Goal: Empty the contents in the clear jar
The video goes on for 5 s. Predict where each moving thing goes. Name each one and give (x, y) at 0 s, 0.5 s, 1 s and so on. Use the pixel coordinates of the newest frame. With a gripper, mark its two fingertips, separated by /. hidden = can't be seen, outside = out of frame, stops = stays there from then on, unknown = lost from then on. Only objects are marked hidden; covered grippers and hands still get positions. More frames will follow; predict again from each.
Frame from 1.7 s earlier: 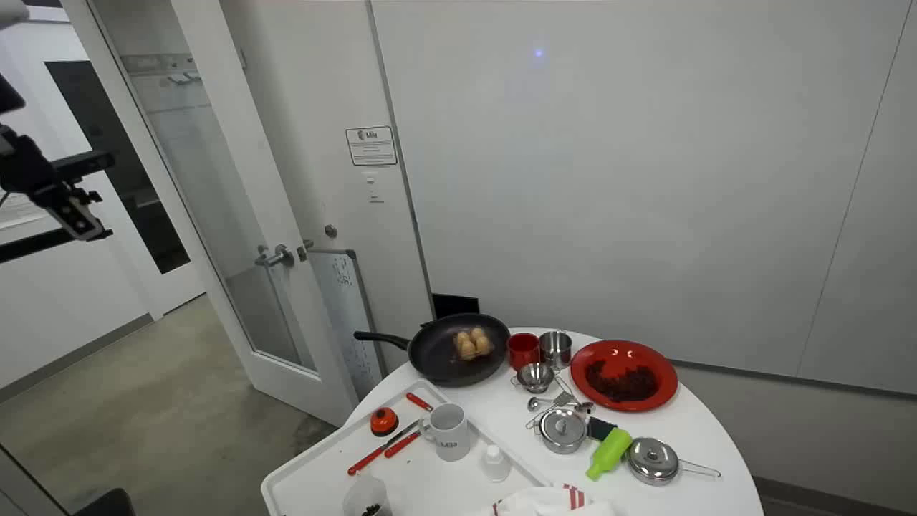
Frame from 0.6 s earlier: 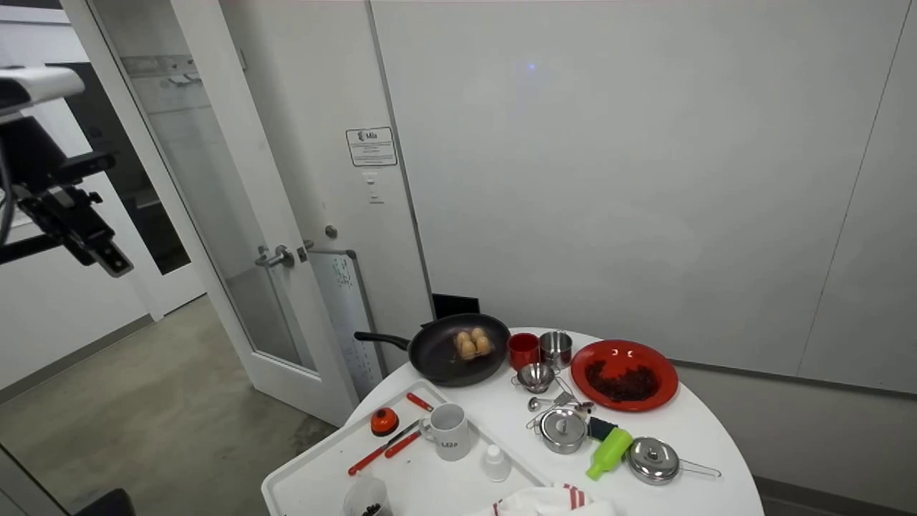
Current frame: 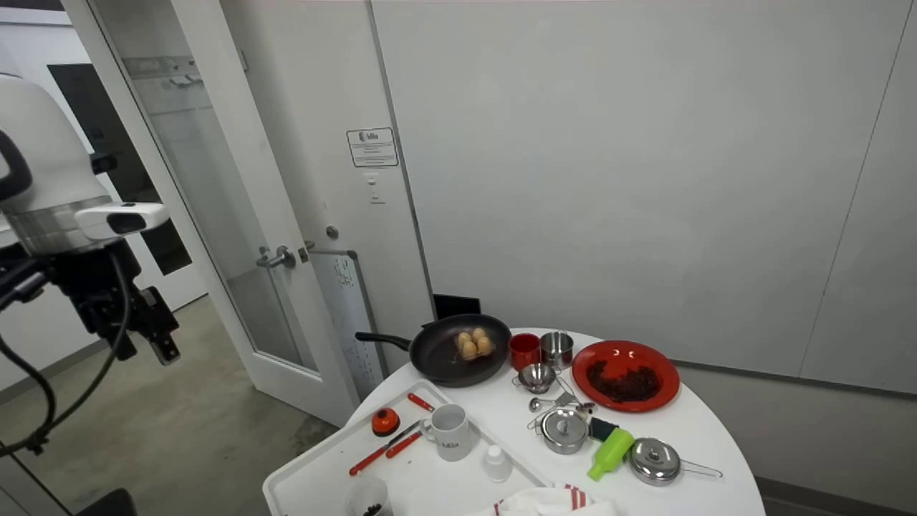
gripper: (171, 362)/(132, 357) (230, 384)/(192, 393) (246, 390)/(214, 400) (252, 404)/(217, 416) (292, 408)/(251, 428) (319, 434)/(276, 453) (332, 454)/(290, 476) (345, 455)/(304, 475) (352, 462)/(312, 485) (367, 466)/(329, 487) (389, 465)/(351, 486)

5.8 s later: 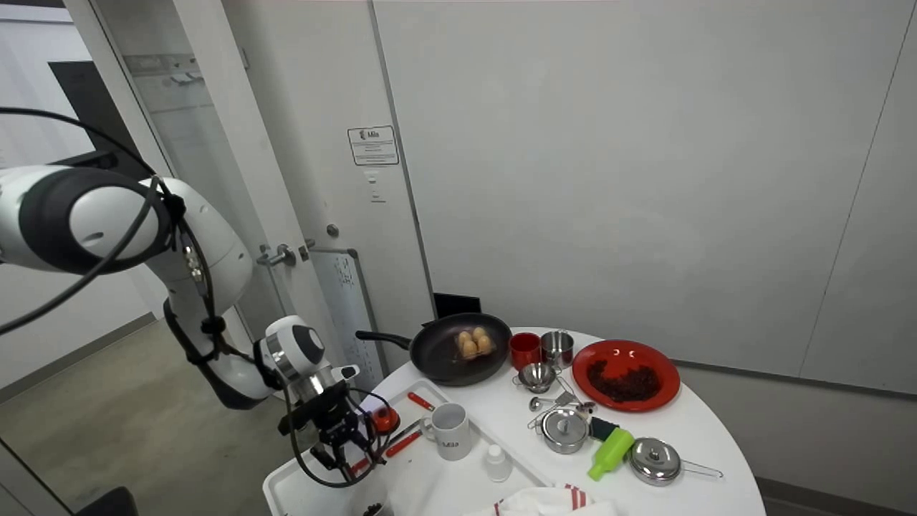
clear plastic measuring jar: (368, 503) (371, 503) (374, 503) (381, 489) (390, 473) (390, 467) (382, 473) (374, 480) (366, 485) (361, 497) (357, 509)
small dark pieces: (372, 512) (374, 512) (378, 513) (387, 500) (396, 485) (399, 480) (394, 486) (390, 491) (384, 497) (382, 506) (382, 513)
gripper: (375, 469)/(354, 483) (376, 471)/(359, 481) (378, 477)/(366, 485) (378, 467)/(367, 474) (388, 433)/(378, 441) (395, 431)/(384, 439) (388, 447)/(378, 452) (380, 444)/(372, 446) (372, 448)/(366, 450) (367, 461)/(364, 462) (359, 473)/(362, 474)

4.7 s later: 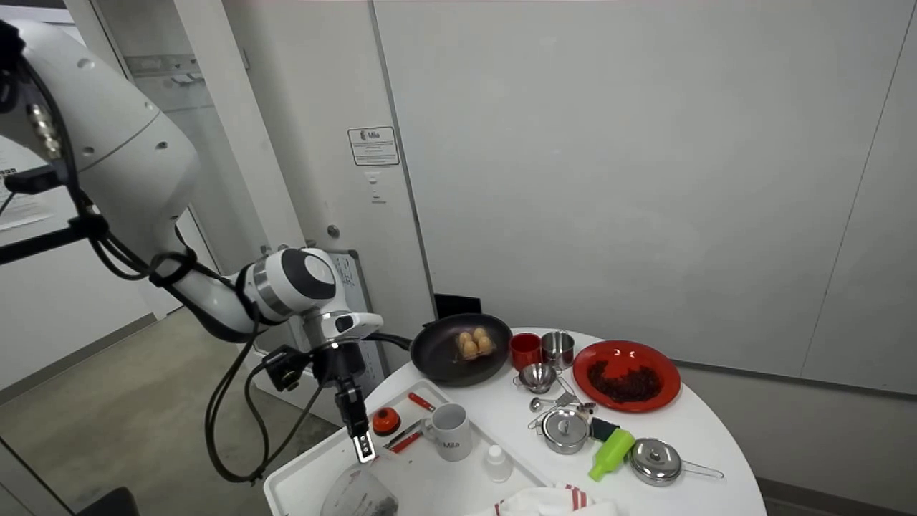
clear plastic measuring jar: (360, 502) (355, 512) (354, 515) (349, 515) (345, 515) (345, 514) (352, 513) (391, 502) (398, 495) (396, 491) (391, 489)
gripper: (366, 465)/(365, 466) (357, 477)/(362, 477) (352, 488)/(361, 488) (345, 493)/(358, 494) (340, 498)/(354, 500) (338, 492)/(353, 495) (350, 487)/(364, 490) (383, 470)/(394, 473) (387, 455)/(399, 459) (382, 454)/(395, 459) (377, 451)/(391, 456)

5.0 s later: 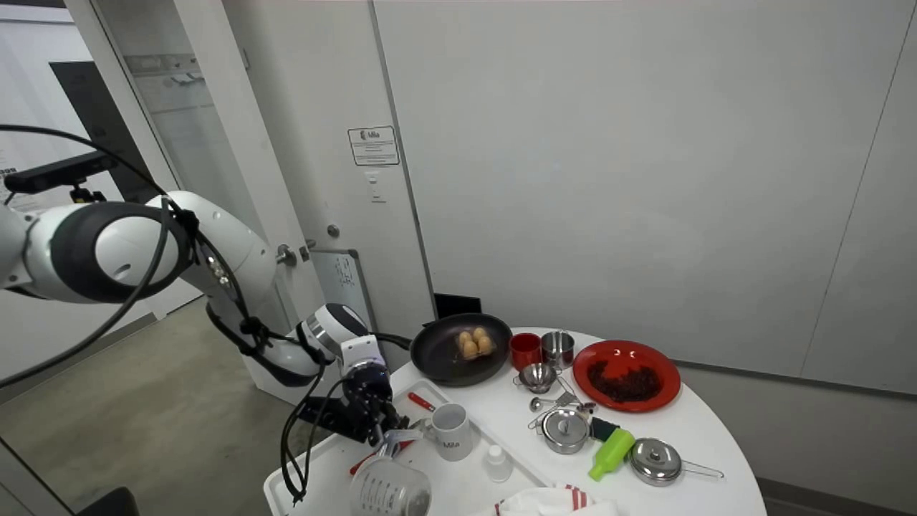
gripper: (377, 451)/(391, 456) (376, 449)/(391, 454) (377, 447)/(392, 453) (374, 444)/(389, 450) (370, 442)/(386, 448) (369, 438)/(385, 444) (372, 444)/(387, 449) (392, 451)/(402, 455) (401, 452)/(405, 456) (402, 454)/(402, 458) (399, 447)/(394, 450)

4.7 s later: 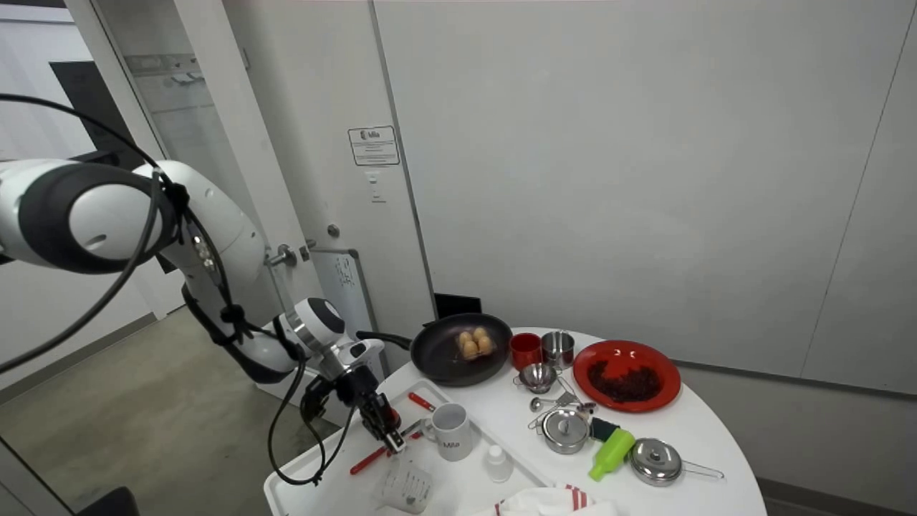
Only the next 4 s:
clear plastic measuring jar: (403, 487) (381, 494) (360, 502) (346, 505) (351, 512) stops
gripper: (401, 452)/(398, 456) (394, 447)/(387, 450) (370, 469)/(361, 471) (359, 473)/(349, 476) (361, 479)/(352, 481) (367, 479)/(349, 484) (380, 456)/(360, 466) (378, 425)/(371, 433) (378, 416)/(369, 416)

